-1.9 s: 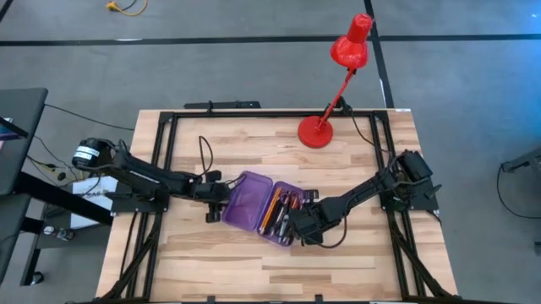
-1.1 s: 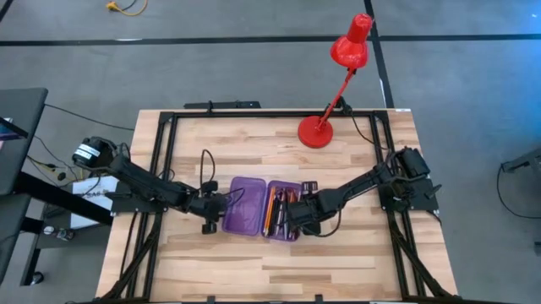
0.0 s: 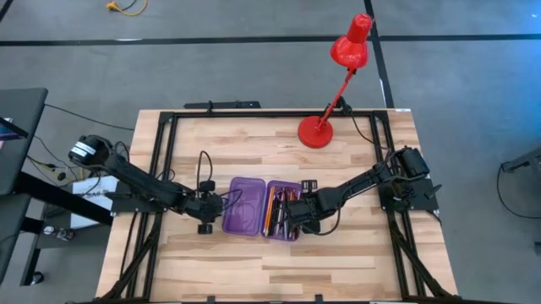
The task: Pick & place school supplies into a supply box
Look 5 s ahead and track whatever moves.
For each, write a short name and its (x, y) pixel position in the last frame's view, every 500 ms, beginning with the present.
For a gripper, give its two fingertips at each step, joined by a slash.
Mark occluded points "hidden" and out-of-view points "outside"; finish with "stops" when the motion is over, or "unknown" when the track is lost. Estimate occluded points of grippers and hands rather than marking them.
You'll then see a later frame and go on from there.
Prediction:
robot's left gripper: (222, 206)/(222, 214) (221, 204)/(221, 212) (224, 201)/(224, 209) (227, 200)/(226, 209) (227, 201)/(226, 210) (227, 200)/(227, 209) (227, 198)/(226, 207) (231, 198)/(230, 207) (231, 198)/(230, 207) (229, 194)/(228, 204) (231, 193)/(230, 203)

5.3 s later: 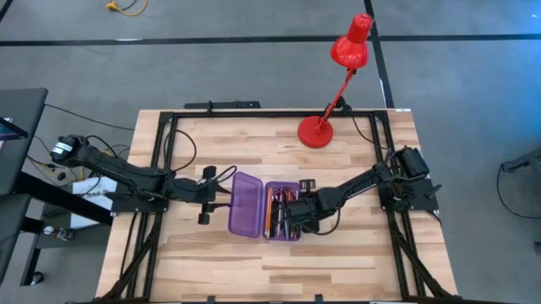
robot's left gripper: (232, 194)/(231, 203) (234, 193)/(233, 203) (235, 193)/(234, 202) (236, 191)/(235, 201) (237, 190)/(236, 200) (237, 190)/(236, 200) (246, 193)/(245, 202) (249, 192)/(249, 202) (254, 195)/(253, 205) (262, 198)/(261, 208) (262, 199)/(261, 209)
robot's right gripper: (302, 205)/(301, 199) (300, 205)/(299, 199) (296, 203)/(296, 198) (291, 203)/(291, 197) (290, 204)/(290, 198) (289, 204)/(289, 198) (287, 204)/(287, 199) (287, 204)/(287, 198) (285, 203)/(285, 197) (292, 200)/(292, 194) (296, 200)/(296, 193)

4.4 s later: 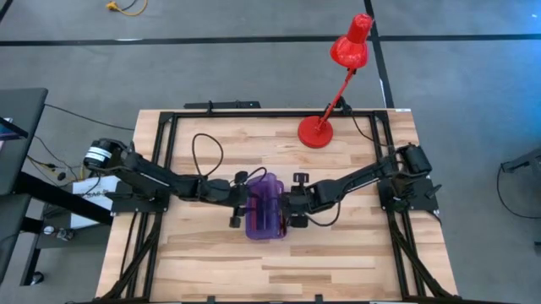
robot's left gripper: (262, 199)/(261, 208) (262, 198)/(261, 208) (262, 201)/(261, 210) (261, 200)/(260, 209) (261, 200)/(260, 209) (258, 200)/(257, 209) (244, 203)/(244, 212) (243, 205)/(243, 214) (248, 201)/(248, 210) (245, 202)/(245, 210) (242, 190)/(243, 199)

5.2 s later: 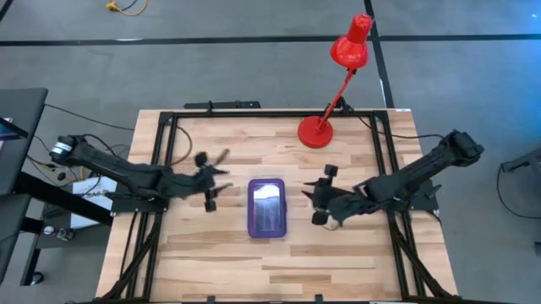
robot's left gripper: (233, 175)/(235, 185) (204, 152)/(209, 160) (203, 157)/(207, 166) (203, 166)/(205, 176) (209, 178)/(208, 188) (212, 171)/(212, 181) stops
robot's right gripper: (301, 192)/(302, 186) (316, 186)/(318, 179) (324, 189)/(324, 182) (329, 186)/(329, 179) (325, 183)/(325, 176) (325, 183)/(324, 176) (331, 185)/(330, 178) (330, 184)/(330, 177) (337, 186)/(337, 179) (342, 188)/(341, 181) (338, 183)/(337, 177)

